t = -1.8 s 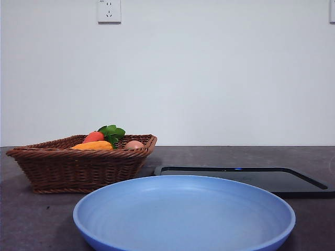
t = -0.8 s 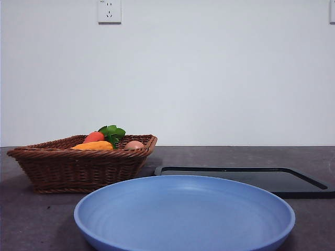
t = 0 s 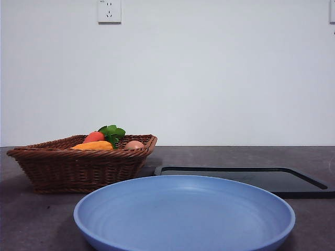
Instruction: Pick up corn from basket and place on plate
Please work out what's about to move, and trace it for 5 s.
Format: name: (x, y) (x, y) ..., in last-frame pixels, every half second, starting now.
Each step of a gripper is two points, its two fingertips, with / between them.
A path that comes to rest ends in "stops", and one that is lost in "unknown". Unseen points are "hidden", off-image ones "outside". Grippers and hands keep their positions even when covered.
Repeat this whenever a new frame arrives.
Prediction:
blue plate: (184, 218) (184, 218) (184, 218) (183, 219) (201, 169) (235, 55) (251, 3) (232, 48) (209, 99) (200, 116) (202, 117)
orange-yellow corn cob: (93, 149) (93, 149) (93, 149) (93, 149) (93, 149) (93, 149) (94, 149) (98, 102) (111, 50) (164, 55) (187, 101)
left gripper: outside outside outside outside (15, 59)/(39, 39) (54, 115)/(88, 107) (74, 152)/(102, 152) (83, 111)/(106, 107) (101, 63)/(121, 54) (153, 72)/(176, 56) (167, 110)/(196, 104)
right gripper: outside (309, 75)/(334, 94) (258, 166)/(286, 180) (248, 204)/(261, 207) (269, 151)/(276, 155) outside outside outside (273, 89)/(278, 93) (257, 121)/(262, 124) (259, 120)/(264, 123)

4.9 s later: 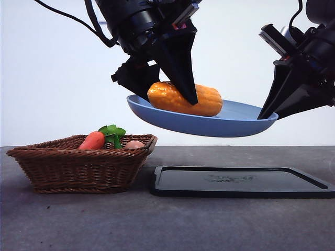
blue plate: (202, 116) (203, 119) (206, 121) (215, 131) (227, 154) (228, 170) stops
orange-yellow corn cob: (185, 99) (192, 105) (205, 111) (220, 126) (230, 150) (231, 165) stops
left gripper: (169, 110)/(195, 104) (161, 112)/(199, 105) (168, 99)/(199, 81) (175, 43)/(205, 19) (176, 8)/(206, 0) (174, 8)/(205, 0) (174, 8)/(204, 0) (170, 7)/(200, 0) outside outside outside
right gripper: (259, 120)/(264, 123) (261, 121)/(265, 124) (265, 123)/(269, 126) (274, 128)/(278, 131) (279, 153)/(284, 156) (276, 165)/(285, 170) (272, 132)/(298, 147) (283, 21)/(311, 26) (316, 16)/(327, 19) (322, 20)/(328, 23) (321, 19)/(327, 22)

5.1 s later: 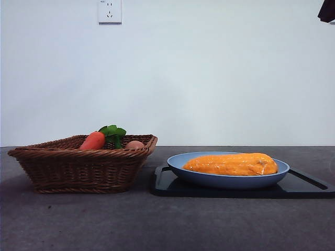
right gripper: (320, 19)/(327, 22) (314, 17)/(320, 20) (312, 17)/(318, 20) (312, 17)/(318, 20) (312, 17)/(318, 20) (312, 17)/(318, 20) (311, 17)/(317, 20) (306, 14)/(312, 18) (305, 14)/(311, 17) outside outside

